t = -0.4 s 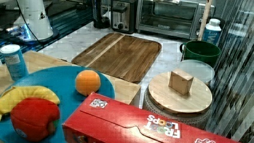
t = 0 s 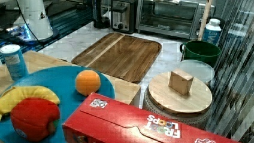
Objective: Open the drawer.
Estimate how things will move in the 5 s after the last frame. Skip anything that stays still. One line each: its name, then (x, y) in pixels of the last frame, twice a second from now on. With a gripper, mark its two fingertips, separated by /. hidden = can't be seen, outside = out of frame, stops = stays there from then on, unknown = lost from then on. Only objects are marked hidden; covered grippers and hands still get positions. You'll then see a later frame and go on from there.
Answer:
black robot gripper: outside outside (99, 14)/(113, 11) (102, 19)/(116, 15) (107, 27)/(121, 21) (103, 39)/(118, 31) (99, 50)/(115, 42) (97, 58)/(113, 50) (95, 67)/(111, 59) (93, 74)/(109, 65) (92, 75)/(109, 67)

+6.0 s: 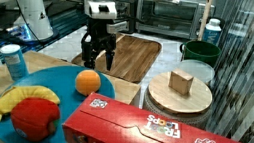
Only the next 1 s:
wooden drawer with black handle: (85, 77) (90, 72) (93, 69)
black robot gripper: (91, 77)/(109, 70) (98, 70)/(115, 64) (102, 66)/(119, 60)

